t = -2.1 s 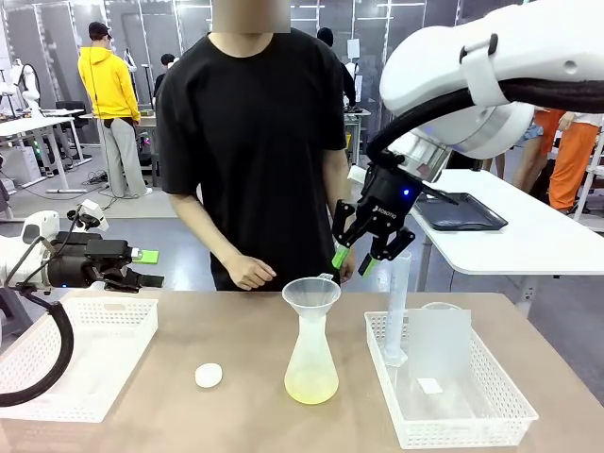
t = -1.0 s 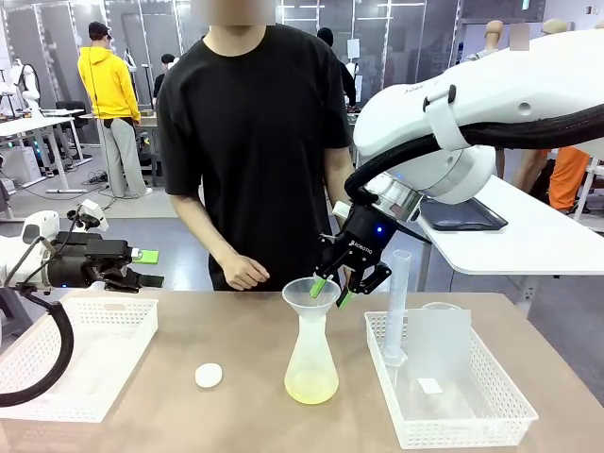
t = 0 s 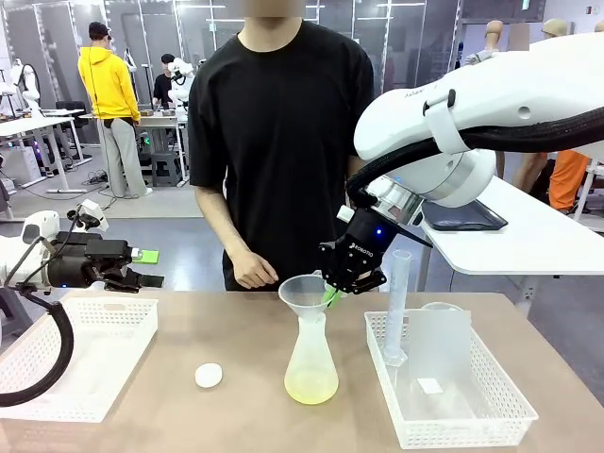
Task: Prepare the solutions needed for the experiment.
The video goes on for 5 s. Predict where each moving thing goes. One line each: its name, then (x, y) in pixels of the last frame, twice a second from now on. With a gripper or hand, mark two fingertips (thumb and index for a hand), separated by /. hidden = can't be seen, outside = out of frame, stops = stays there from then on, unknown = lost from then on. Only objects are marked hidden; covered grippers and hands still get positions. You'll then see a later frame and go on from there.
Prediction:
translucent plastic funnel: (309, 298) (311, 289) (314, 275) (318, 258) (323, 240) (360, 262) (405, 294) (441, 323) (439, 337) (436, 351) (435, 365)
hand on the right: outside (363, 286)/(370, 294) (363, 286)/(370, 294) (363, 286)/(369, 294) (362, 287)/(369, 294) (363, 287)/(369, 294) (363, 287)/(370, 294) (361, 286)/(367, 294) (351, 280)/(354, 290) (341, 275)/(342, 285) (329, 273)/(329, 286)
robot's right gripper: (326, 305)/(325, 304) (330, 299)/(328, 298) (336, 276)/(334, 275) (338, 253)/(337, 252) (342, 240)/(340, 239) (396, 267)/(394, 266) (472, 327)/(469, 326) (472, 326)/(470, 325) (461, 351)/(459, 350) (452, 352)/(450, 351) (458, 365)/(449, 361)

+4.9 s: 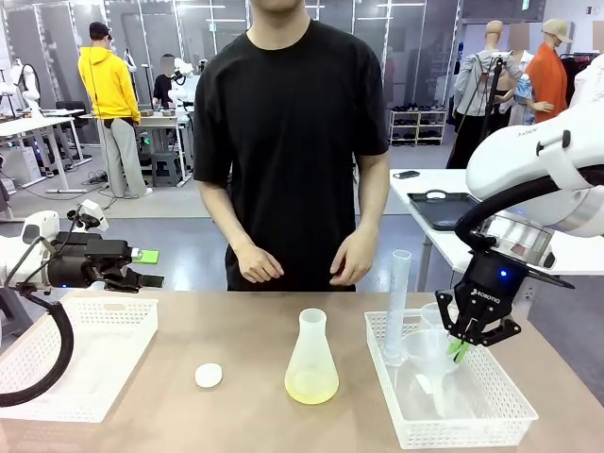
translucent plastic funnel: (434, 362) (439, 375) (444, 388) stops
conical flask with yellow liquid: (311, 362) (305, 355) (299, 347) (282, 317) (281, 308) (280, 299) (280, 291) (280, 282) (287, 284) (289, 284) (281, 296)
white screw cap: (209, 375) (209, 375) (209, 375) (209, 375) (209, 375) (224, 342) (251, 289) (277, 235) (284, 240) (287, 240) (280, 251)
hand on the left: (275, 269)/(283, 274) (260, 266)/(267, 271) (244, 262)/(250, 269) (248, 266)/(254, 272) (235, 303)/(228, 316) (237, 304)/(225, 321) (255, 266)/(252, 282) (274, 227)/(278, 243) (284, 225)/(282, 239) (288, 222)/(283, 235) (288, 243)/(282, 260)
hand on the right: (332, 271)/(331, 282) (317, 281)/(318, 301) (301, 292)/(305, 319) (289, 263)/(279, 290) (288, 255)/(277, 281) (289, 249)/(279, 273) (288, 243)/(280, 265) (288, 237)/(280, 257) (293, 236)/(285, 257) (297, 236)/(289, 259) (303, 242)/(296, 260)
robot's right gripper: (456, 363)/(450, 360) (467, 366)/(440, 352) (471, 368)/(437, 351) (471, 368)/(436, 350) (471, 368)/(436, 350) (461, 358)/(427, 339) (439, 319)/(410, 298) (420, 298)/(404, 270) (407, 291)/(403, 259) stops

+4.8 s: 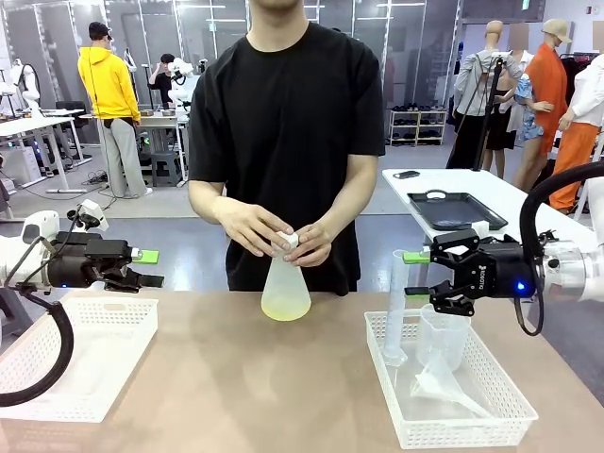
conical flask with yellow liquid: (286, 282) (274, 316) (263, 348) (259, 377) stops
white screw cap: (285, 239) (273, 270) (263, 301) (256, 331) stops
hand on the left: (292, 231)/(289, 247) (282, 262)/(271, 280) (273, 292)/(255, 310) (269, 322)/(247, 332) (240, 292)/(239, 300) (252, 288)/(255, 295) (261, 286)/(267, 291) (297, 278)/(300, 286) (338, 282)/(337, 292) (402, 351)/(410, 370) (434, 401)/(448, 422)
hand on the right: (294, 237)/(286, 259) (316, 251)/(312, 263) (339, 264)/(339, 269) (366, 277)/(371, 280) (356, 280)/(358, 289) (341, 279)/(343, 289) (342, 271)/(346, 280) (352, 261)/(356, 268) (370, 248)/(368, 255) (378, 267)/(369, 275) (388, 285)/(398, 298)
robot's left gripper: (159, 261)/(163, 281) (159, 261)/(163, 281) (163, 263)/(165, 270) (147, 281)/(147, 265) (136, 287)/(140, 268) (141, 293)/(147, 272) (158, 307)/(174, 280) (163, 313)/(179, 287) (170, 320)/(187, 292) (191, 326)/(212, 296) (191, 327)/(212, 297)

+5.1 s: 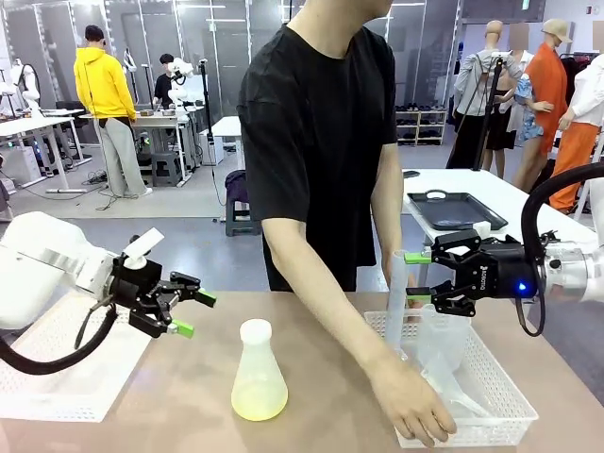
translucent plastic funnel: (444, 388) (431, 316) (428, 226) (438, 197) (452, 207) (452, 209) (452, 209) (452, 210) (453, 209) stops
conical flask with yellow liquid: (259, 377) (259, 377) (259, 377) (259, 377) (259, 377) (259, 376) (259, 376) (256, 375) (233, 354) (184, 309) (110, 272)
white screw cap: (256, 331) (256, 331) (256, 331) (256, 331) (256, 331) (255, 331) (254, 330) (253, 329) (233, 307) (180, 259) (97, 223)
white perforated basket: (445, 379) (427, 307) (424, 221) (433, 193) (448, 203) (449, 205) (450, 206) (450, 206) (452, 206) (454, 205) (457, 204)
plastic graduated cylinder: (395, 310) (393, 248) (398, 187) (413, 164) (432, 176) (432, 179) (432, 179) (431, 179) (432, 179) stops
clear plastic beaker: (442, 338) (433, 280) (427, 210) (439, 178) (456, 192) (455, 193) (456, 193) (455, 193) (456, 193) (458, 192) (461, 192)
hand on the left: (438, 409)/(454, 430) (406, 313)/(412, 329) (425, 226)/(425, 237) (444, 194)/(443, 204) (457, 203)/(457, 211) (459, 205)/(458, 215) (459, 207)/(456, 217) (460, 208)/(457, 218) (464, 209)/(461, 219) (470, 208)/(468, 218) (480, 207)/(482, 215)
hand on the right: (390, 288)/(406, 302) (401, 253)/(412, 268) (400, 192)/(407, 202) (409, 165)/(419, 175) (428, 176)/(438, 183) (429, 179)/(440, 186) (431, 181)/(443, 187) (432, 182)/(443, 188) (432, 183)/(443, 189) (433, 185)/(444, 189) outside
robot's left gripper: (194, 331)/(215, 300) (222, 342)/(242, 312) (226, 353)/(252, 323) (231, 364)/(261, 334) (248, 367)/(278, 337) (260, 373)/(289, 347) (272, 363)/(285, 351) (277, 358)/(281, 355) (256, 337)/(265, 330) (201, 279)/(210, 273) (124, 239)/(131, 232)

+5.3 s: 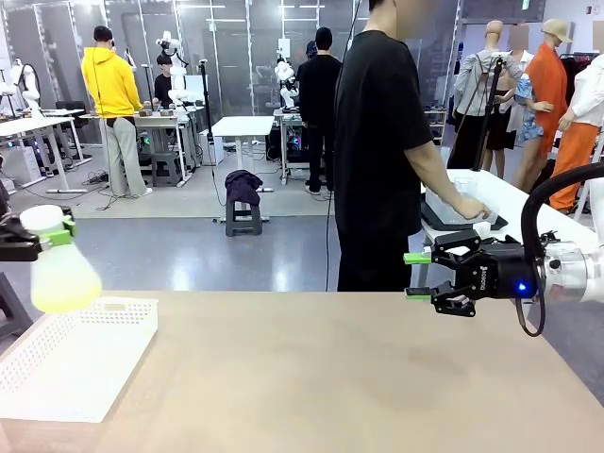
conical flask with yellow liquid: (60, 266) (51, 291) (62, 312) (78, 320) (83, 325) (88, 329) (92, 333) stops
white screw cap: (42, 217) (31, 245) (42, 271) (61, 280) (68, 285) (76, 289) (81, 293) stops
robot's left gripper: (82, 235)/(88, 227) (66, 257)/(71, 249) (75, 282)/(79, 275) (91, 291)/(94, 284) (104, 300)/(107, 293) (99, 309)/(107, 291) (82, 314)/(94, 289) (74, 314)/(86, 288) (74, 314)/(87, 289) (43, 312)/(54, 288) (0, 292)/(27, 283)

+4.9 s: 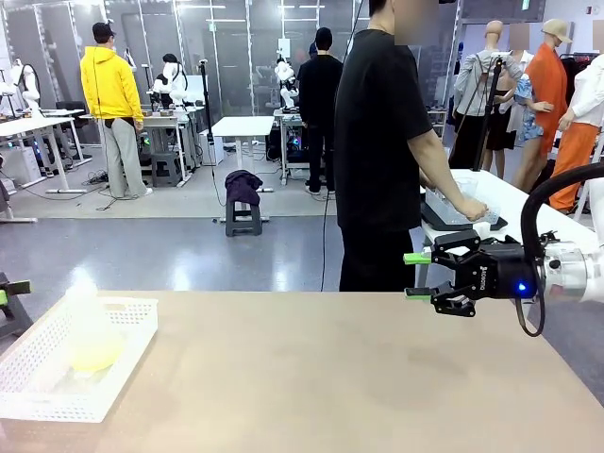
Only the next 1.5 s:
robot's left gripper: (5, 298)/(27, 284) outside/(25, 286) (9, 262)/(24, 307) (9, 272)/(20, 319)

